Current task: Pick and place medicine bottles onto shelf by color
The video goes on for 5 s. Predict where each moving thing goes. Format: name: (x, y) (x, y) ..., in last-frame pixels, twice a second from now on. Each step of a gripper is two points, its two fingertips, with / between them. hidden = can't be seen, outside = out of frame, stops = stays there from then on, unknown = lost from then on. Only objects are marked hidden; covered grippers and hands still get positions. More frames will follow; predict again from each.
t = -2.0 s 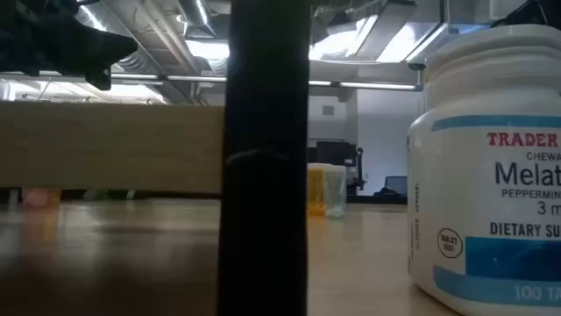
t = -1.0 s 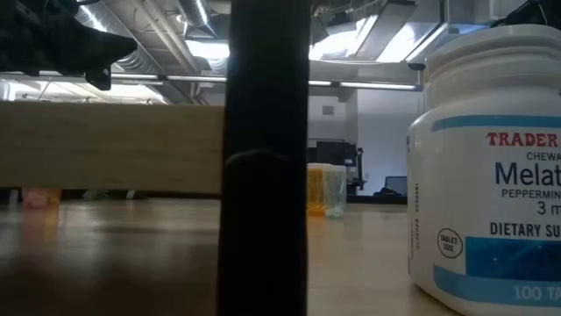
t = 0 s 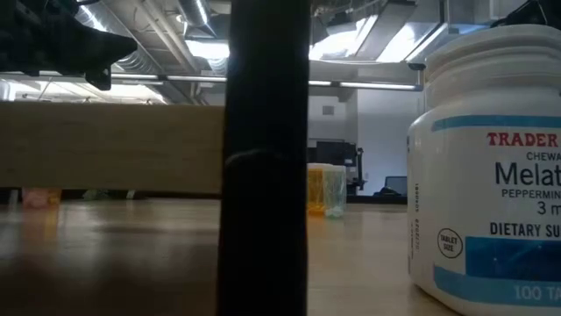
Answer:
robot's left gripper: (141, 48)/(140, 48) (140, 26)/(139, 24) (149, 8)/(148, 6) (141, 26)/(141, 26) (98, 62)/(100, 61) (102, 66)/(103, 65) (94, 72)/(96, 71) (97, 89)/(98, 88) (95, 91)/(96, 90) (96, 91)/(97, 91) (99, 92)/(101, 92)
robot's right gripper: (460, 48)/(460, 48) (460, 48)/(460, 48) (464, 38)/(464, 38) (443, 17)/(443, 17) (401, 9)/(401, 9) (395, 11)/(395, 11) (394, 12)/(394, 12) (385, 22)/(385, 22) (380, 31)/(380, 31) (380, 31)/(380, 34) (378, 31)/(379, 43)

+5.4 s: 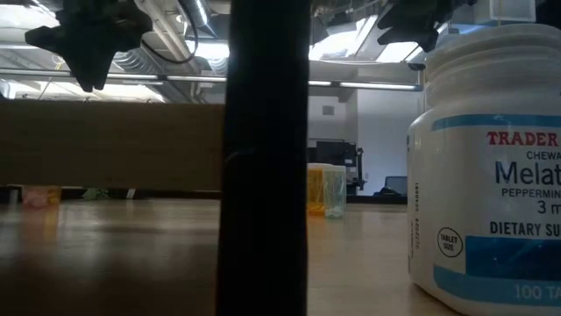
robot's left gripper: (95, 93)/(103, 92) (96, 93)/(103, 91) (96, 94)/(103, 91) (95, 93)/(102, 90) (114, 90)/(120, 87) (104, 91)/(108, 87) (99, 96)/(111, 87) (74, 130)/(91, 129) (62, 144)/(83, 147) (60, 154)/(76, 160) (50, 159)/(63, 171)
robot's right gripper: (378, 30)/(378, 43) (384, 25)/(380, 38) (387, 20)/(381, 33) stops

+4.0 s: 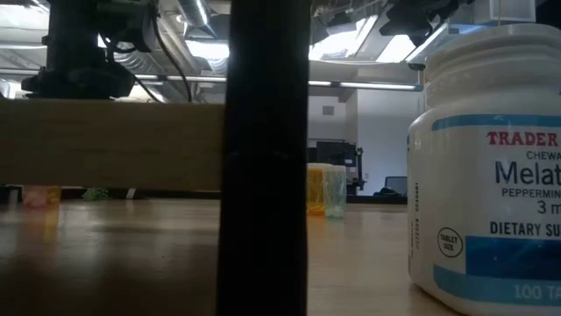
robot's left gripper: (62, 144)/(83, 147) (60, 154)/(76, 160) (50, 159)/(63, 171) (55, 160)/(68, 174) (50, 161)/(64, 174) (54, 160)/(65, 174) (51, 161)/(66, 174) (54, 163)/(70, 175) (51, 163)/(66, 174) stops

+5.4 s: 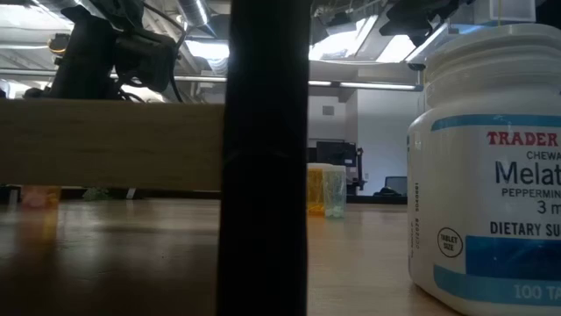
orange pill bottle: (47, 183) (53, 181) (67, 172) (83, 149) (99, 125) hidden hidden hidden hidden hidden hidden
robot's left gripper: (49, 164)/(61, 172) (55, 160)/(67, 168) (73, 151)/(85, 158) (96, 139)/(105, 142) (114, 122)/(118, 121) (104, 108)/(96, 101) (36, 89)/(5, 72) outside outside outside outside
robot's right gripper: (387, 19)/(381, 33) (387, 19)/(381, 33) (387, 19)/(381, 33) (387, 19)/(381, 33) (387, 19)/(381, 33) (387, 19)/(381, 33) (387, 19)/(381, 33) (387, 19)/(381, 33) (387, 19)/(381, 33) (388, 20)/(380, 32) outside/(394, 5)

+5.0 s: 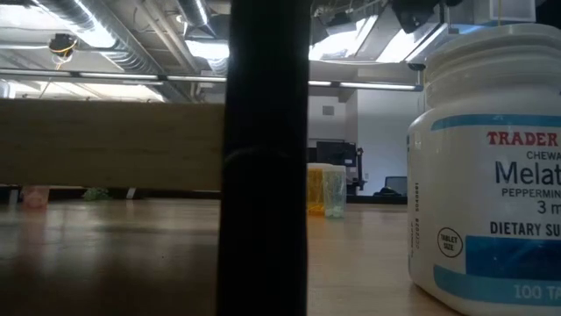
robot's right gripper: outside/(394, 5) outside outside outside outside outside outside outside stops

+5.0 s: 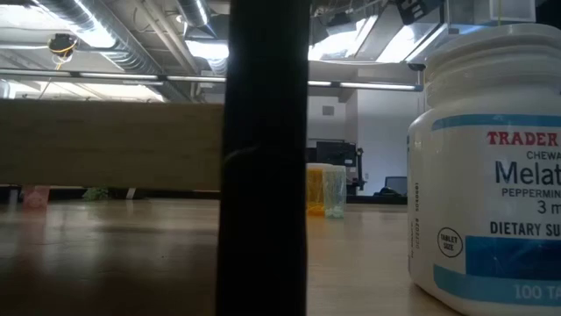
robot's left gripper: outside outside outside outside outside outside outside (3, 37)/outside (85, 38)/(69, 30) (116, 39)/(130, 27) (117, 36)/(130, 23)

